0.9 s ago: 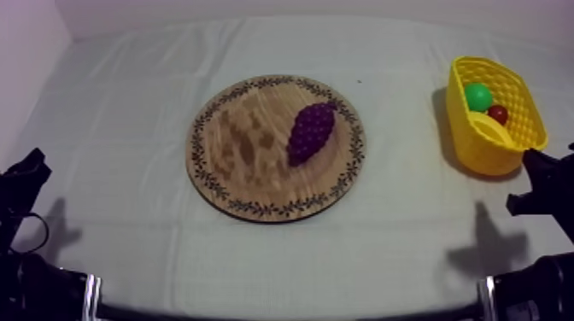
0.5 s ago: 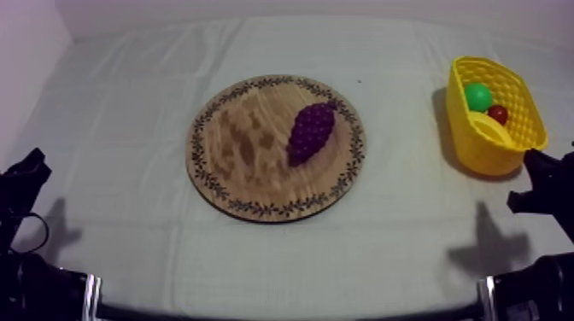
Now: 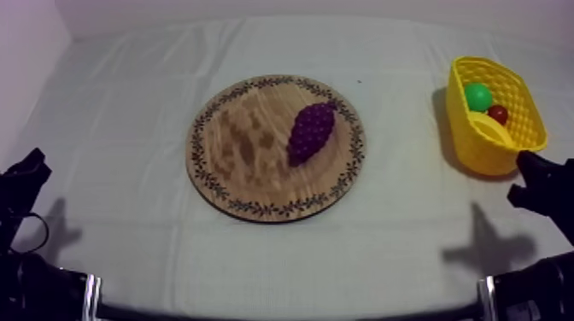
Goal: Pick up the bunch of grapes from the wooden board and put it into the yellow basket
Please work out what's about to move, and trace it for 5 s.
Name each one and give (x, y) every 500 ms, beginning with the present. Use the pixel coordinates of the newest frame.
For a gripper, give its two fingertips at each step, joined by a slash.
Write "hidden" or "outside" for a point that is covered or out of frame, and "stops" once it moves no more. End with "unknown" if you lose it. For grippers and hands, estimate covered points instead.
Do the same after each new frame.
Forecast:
robot's right gripper: (527, 160)/(527, 160) (514, 151)/(514, 151) (516, 76)/(516, 76) (447, 25)/(447, 25) (373, 58)/(373, 58) (357, 41)/(357, 41) (344, 39)/(358, 40) (319, 51)/(371, 54) (311, 87)/(364, 87) (299, 113)/(350, 110) (295, 124)/(343, 120)

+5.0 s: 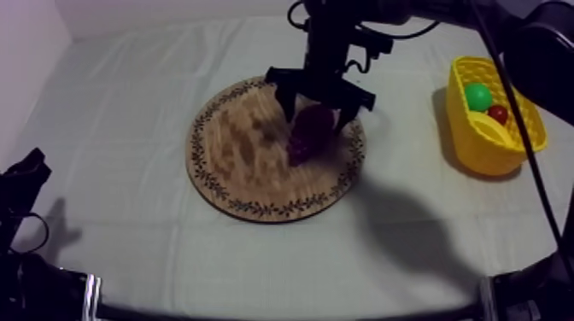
purple bunch of grapes: (311, 133) (311, 133) (312, 133) (310, 91) (346, 27) (405, 31) (455, 45) (500, 66) (517, 88) (492, 112) (481, 123)
robot's right gripper: (295, 124)/(343, 120) (294, 130)/(340, 126) (296, 132)/(336, 128) (295, 97)/(335, 93) (328, 32)/(370, 31) (372, 32)/(413, 29) (457, 40)/(494, 38) (514, 54)/(546, 56) (504, 90)/(536, 90) (480, 103)/(522, 103) (500, 78)/(531, 80)

